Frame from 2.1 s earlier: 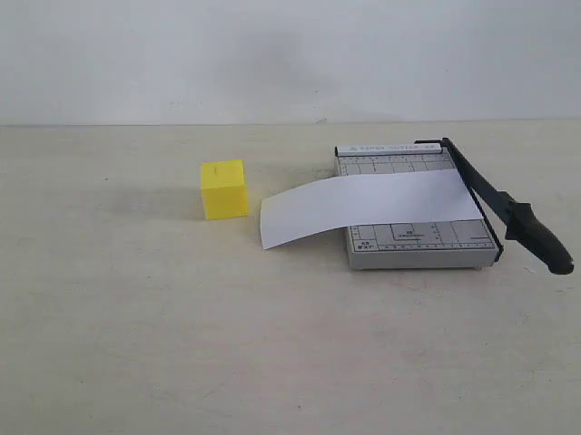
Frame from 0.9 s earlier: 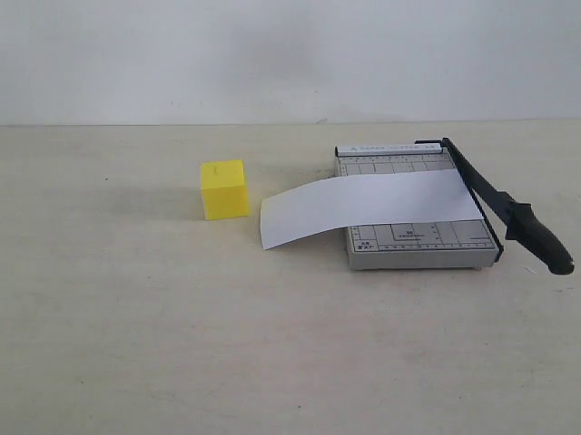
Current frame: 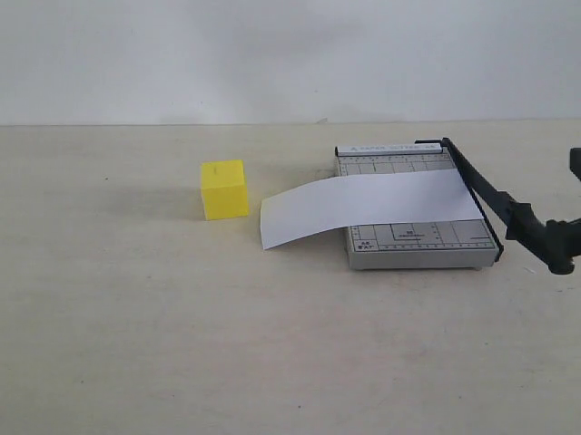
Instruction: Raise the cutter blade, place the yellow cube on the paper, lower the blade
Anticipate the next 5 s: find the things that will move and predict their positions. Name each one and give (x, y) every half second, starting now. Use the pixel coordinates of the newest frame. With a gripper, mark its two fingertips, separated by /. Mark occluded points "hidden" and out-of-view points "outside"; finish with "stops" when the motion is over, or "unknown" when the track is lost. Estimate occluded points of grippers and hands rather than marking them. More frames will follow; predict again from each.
black cutter blade with handle: (514, 213) (514, 213) (514, 213) (514, 213) (514, 213) (515, 207) (518, 184) (518, 171) stops
robot's right gripper: outside (577, 169)/outside (526, 208)/(579, 196) (533, 223)/outside (549, 226)/(573, 225) (550, 222)/(573, 221) (579, 161)/outside outside outside outside outside

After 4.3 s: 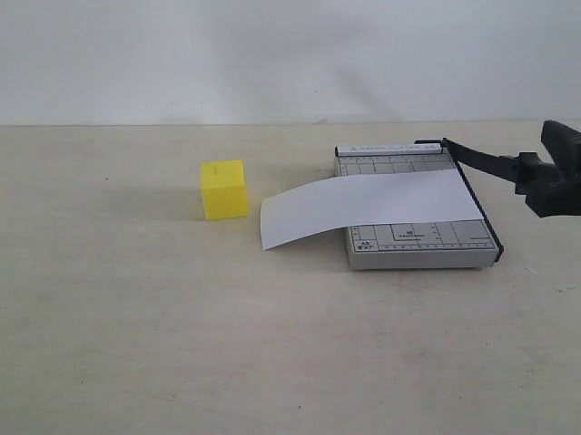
robot's left gripper: outside outside outside outside outside (184, 93)/(187, 93) (321, 180)/(324, 181) (355, 182)/(358, 183) (383, 195)/(385, 196) (399, 177)/(402, 178) (341, 160)/(344, 161)
robot's right gripper: (579, 107)/outside outside outside outside outside outside outside stops

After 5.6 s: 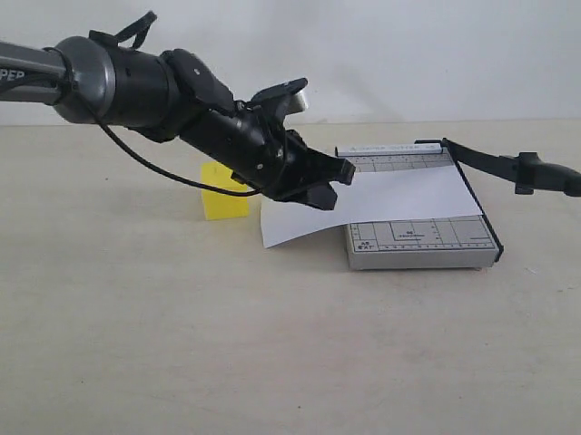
yellow cube: (224, 189) (224, 189) (224, 189) (224, 189) (224, 189) (224, 189) (224, 189) (224, 189) (224, 189) (222, 189) (246, 180)
white paper strip: (368, 200) (368, 200) (389, 200) (408, 205) (406, 198) stops
robot's left gripper: (332, 202)/(335, 202) (347, 187)/(350, 187) (372, 205)/(374, 205) (385, 211)/(388, 211) (388, 179)/(391, 180) (334, 108)/(337, 108) (185, 150)/(188, 149) (151, 181)/(224, 165) (185, 157)/(253, 147) (190, 167)/(256, 165) (208, 169)/(251, 168)

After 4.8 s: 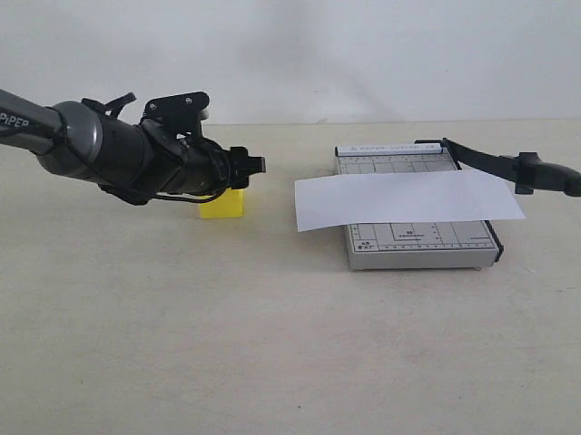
yellow cube: (221, 189) (284, 166) (348, 143) (376, 175) (388, 189) (389, 186) stops
robot's left gripper: (200, 175)/(249, 172) (222, 124)/(266, 127) (338, 108)/(378, 124) (377, 133)/(410, 153) (392, 162)/(420, 188) (389, 145)/(430, 177) (388, 73)/(427, 89) (361, 26)/(365, 27) outside (97, 76)/(101, 77) outside

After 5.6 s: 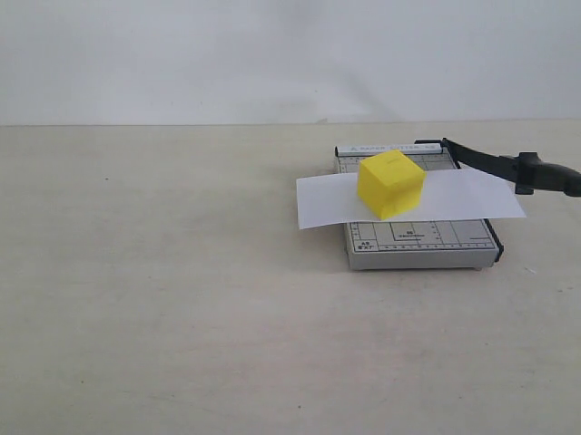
robot's right gripper: outside outside outside outside outside outside (579, 144)/(579, 144) (555, 148)/outside (553, 138)/outside (572, 157)/outside outside

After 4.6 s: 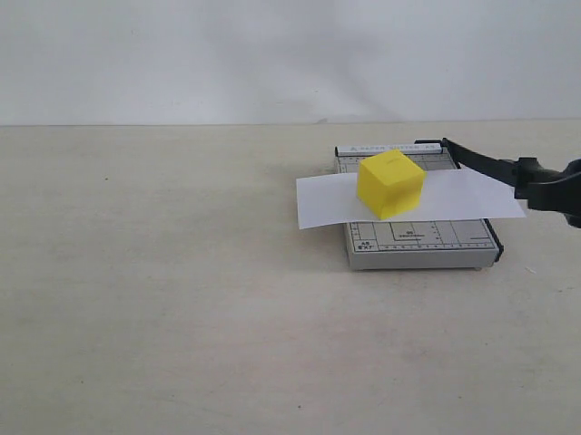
black cutter blade with handle: (518, 174) (518, 174) (515, 192) (510, 227) (507, 236) stops
robot's right gripper: (572, 165)/outside outside outside (574, 256)/outside (567, 273)/outside (556, 281)/outside outside outside outside outside outside

